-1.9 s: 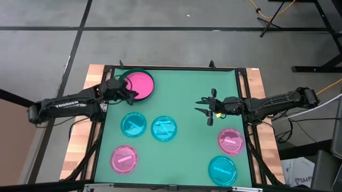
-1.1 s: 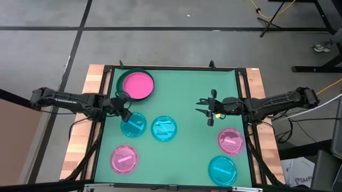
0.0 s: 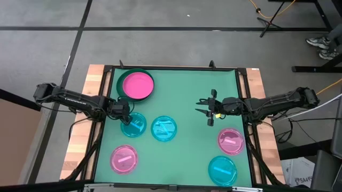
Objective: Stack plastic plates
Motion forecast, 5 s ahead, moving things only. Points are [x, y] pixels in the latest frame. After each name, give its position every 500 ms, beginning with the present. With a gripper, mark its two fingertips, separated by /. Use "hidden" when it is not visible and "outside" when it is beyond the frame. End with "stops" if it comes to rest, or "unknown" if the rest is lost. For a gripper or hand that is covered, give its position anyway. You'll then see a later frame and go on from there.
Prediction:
translucent teal plate: [134, 125] [134, 125] [134, 125] [134, 125] [134, 125] [133, 125] [139, 126] [146, 118] [152, 109] [150, 99] [142, 87]
translucent teal plate: [164, 129] [164, 129] [164, 129] [164, 129] [164, 129] [164, 129] [166, 129] [170, 129] [173, 129] stops
robot's left gripper: [125, 114]/[127, 116] [124, 114]/[127, 116] [124, 115]/[127, 117] [124, 118]/[127, 120] [124, 118]/[127, 120] [125, 119]/[126, 119] [131, 119]/[131, 119] [140, 118]/[140, 118] [142, 109]/[142, 109] [140, 90]/[140, 90] [130, 83]/[130, 83]

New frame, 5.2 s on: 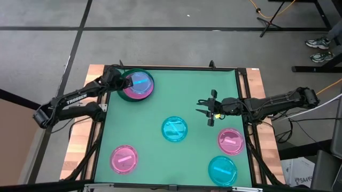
robot's left gripper: [129, 84]/[129, 84] [128, 86]/[128, 86] [127, 86]/[127, 85] [126, 86]/[128, 85] [129, 84]/[130, 83] [136, 89]/[138, 89] [144, 100]/[144, 101] [149, 107]/[150, 108] stops
robot's right gripper: [196, 109]/[197, 104] [196, 109]/[197, 104] [196, 109]/[197, 104] [196, 109]/[197, 104] [196, 116]/[196, 111] [198, 126]/[197, 121] [214, 139]/[211, 135] [222, 135]/[219, 131] [222, 134]/[219, 130] [222, 136]/[219, 132] [222, 137]/[220, 134]

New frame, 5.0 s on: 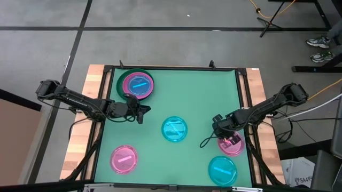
translucent pink plate: [231, 142] [230, 143] [226, 145] [209, 142] [192, 129] [180, 112] [179, 102] [180, 101] [179, 101] [178, 101] [177, 102]
robot's left gripper: [150, 107]/[151, 109] [150, 108]/[151, 109] [150, 107]/[151, 109] [151, 107]/[152, 108] [152, 106]/[153, 107] [159, 107]/[159, 108] [165, 104]/[166, 106] [169, 98]/[170, 100] [168, 98]/[169, 100] stops
robot's right gripper: [222, 137]/[220, 134] [221, 135]/[221, 134] [218, 135]/[218, 135] [204, 131]/[204, 131] [193, 119]/[193, 119] [187, 103]/[187, 103] [188, 93]/[188, 93] [188, 93]/[188, 93] [188, 93]/[188, 93] [188, 93]/[188, 93] [186, 94]/[186, 94]

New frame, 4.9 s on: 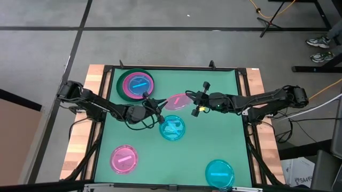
translucent pink plate: [177, 102] [177, 102] [177, 102] [177, 102] [177, 103] [170, 99] [158, 91] [146, 84] [139, 81] [139, 84] [140, 85]
robot's left gripper: [167, 100]/[168, 102] [166, 100]/[168, 102] [167, 100]/[167, 101] [167, 100]/[167, 100] [166, 99]/[166, 99] [159, 94]/[159, 94] [145, 80]/[145, 80] [132, 78]/[132, 78] [129, 80]/[129, 80] [129, 83]/[129, 83] [128, 83]/[130, 83]
robot's right gripper: [187, 94]/[187, 94] [186, 94]/[186, 94] [187, 94]/[187, 94] [186, 95]/[186, 95] [186, 98]/[187, 94] [194, 97]/[195, 93] [196, 101]/[197, 96] stops

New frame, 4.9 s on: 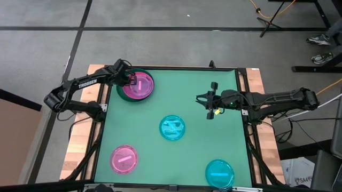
robot's left gripper: [128, 83]/[130, 83] [128, 83]/[130, 83] [133, 86]/[134, 86] [137, 108]/[139, 109] [135, 127]/[135, 129] [131, 142]/[132, 144] [127, 145]/[127, 147] stops

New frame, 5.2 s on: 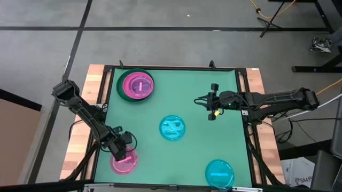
translucent pink plate: [124, 160] [126, 159] [135, 156] [143, 152] [152, 141] [157, 122] [156, 100] [148, 85] [141, 84] stops
robot's left gripper: [125, 145]/[126, 148] [126, 146]/[126, 146] [129, 146]/[129, 146] [137, 141]/[137, 141] [144, 132]/[144, 132] [147, 115]/[147, 115] [145, 94]/[145, 94] [137, 81]/[137, 81] [129, 82]/[129, 82] stops

